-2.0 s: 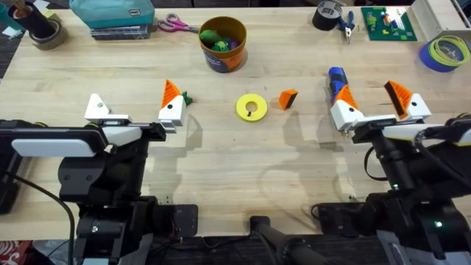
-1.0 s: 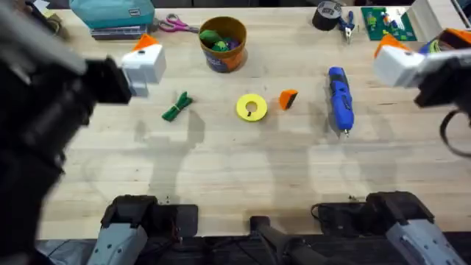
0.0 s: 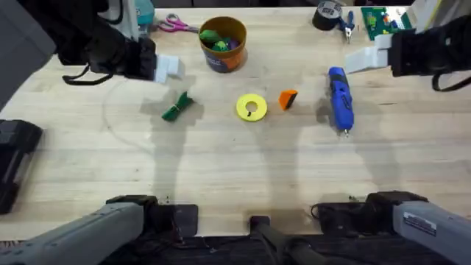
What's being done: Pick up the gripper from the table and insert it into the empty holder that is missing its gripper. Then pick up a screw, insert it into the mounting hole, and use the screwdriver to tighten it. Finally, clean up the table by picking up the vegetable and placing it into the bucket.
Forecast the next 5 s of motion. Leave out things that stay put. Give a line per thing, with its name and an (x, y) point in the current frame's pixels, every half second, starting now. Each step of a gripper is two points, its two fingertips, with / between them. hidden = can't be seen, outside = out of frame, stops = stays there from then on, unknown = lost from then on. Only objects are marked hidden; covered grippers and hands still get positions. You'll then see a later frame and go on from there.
green toy vegetable bundle: (177, 107) (177, 107) (176, 106) (170, 101) (168, 99) stops
left gripper: (127, 68)/(182, 77) (140, 78)/(183, 100) (152, 87)/(183, 117) (161, 93)/(175, 106) (160, 85)/(173, 96) (133, 57)/(158, 74) (121, 49)/(162, 74) (111, 45)/(169, 70) (79, 18)/(159, 33) (50, 11)/(146, 18) (56, 38)/(153, 40)

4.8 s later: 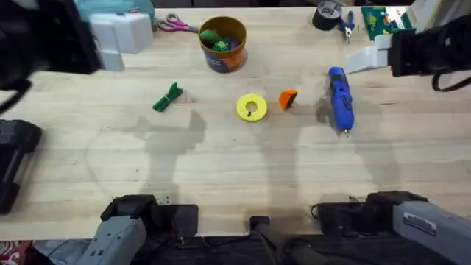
left gripper: (48, 22)/(147, 26) (67, 61)/(161, 61) (80, 67)/(170, 67) (93, 72)/(180, 74) (128, 84)/(201, 103) (162, 96)/(223, 132) (197, 107)/(244, 160) stops
right gripper: (346, 71)/(397, 68) (346, 71)/(397, 68) (346, 71)/(397, 68) (346, 71)/(397, 68) (346, 71)/(397, 68) (346, 71)/(397, 68) (346, 71)/(397, 68) (346, 71)/(397, 68) (338, 74)/(389, 70) (308, 80)/(358, 72) (281, 90)/(325, 83)

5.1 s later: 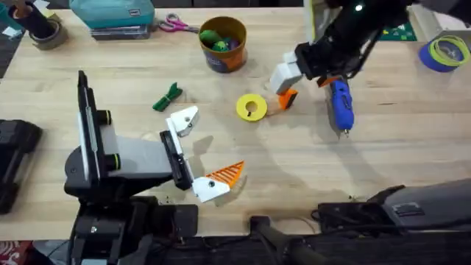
orange gripper fingertip: (288, 99) (288, 99) (288, 99) (290, 95) (293, 76) (281, 54) (255, 55) (248, 66) (246, 82) (243, 93) (240, 104)
right gripper: (277, 93)/(319, 85) (273, 101)/(311, 95) (276, 101)/(304, 96) (289, 93)/(297, 93) (293, 72)/(302, 74) (281, 49)/(290, 55) (257, 52)/(267, 59) (257, 65)/(265, 73) (256, 81)/(264, 88) (254, 91)/(261, 98) (251, 101)/(258, 107)

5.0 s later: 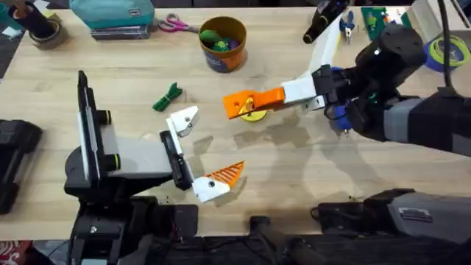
orange gripper fingertip: (240, 104) (229, 118) (222, 124) (218, 123) (213, 125) (210, 126) (209, 126) (208, 125) (207, 125) stops
right gripper: (251, 101)/(258, 107) (240, 113)/(247, 119) (232, 119)/(239, 124) (229, 117)/(235, 123) (223, 120)/(228, 126) (220, 121)/(226, 127) (219, 121)/(226, 127) (219, 120)/(224, 127) (218, 120)/(224, 127) (216, 120)/(222, 128) (213, 120)/(219, 127)

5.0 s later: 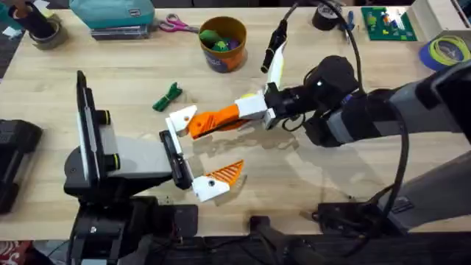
orange gripper fingertip: (203, 124) (191, 120) (191, 119) (191, 119) (194, 120) stops
right gripper: (213, 120)/(219, 127) (200, 113)/(207, 121) (199, 112)/(206, 121) (199, 112)/(206, 121) (195, 109)/(204, 122) (207, 98)/(216, 116) (230, 83)/(237, 102) (254, 68)/(258, 88) (282, 81)/(294, 82) (274, 99)/(293, 92) (267, 118)/(291, 101)

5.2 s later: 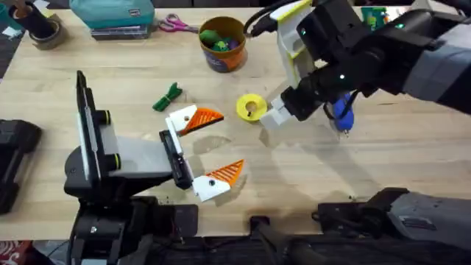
right gripper: (263, 125)/(291, 105) (257, 127)/(279, 111) (247, 130)/(268, 113) (245, 129)/(264, 113) (242, 128)/(259, 113) (241, 126)/(257, 113) (242, 124)/(255, 113) (245, 119)/(252, 113) (247, 117)/(251, 113) (247, 114)/(251, 111) (247, 113)/(251, 110)

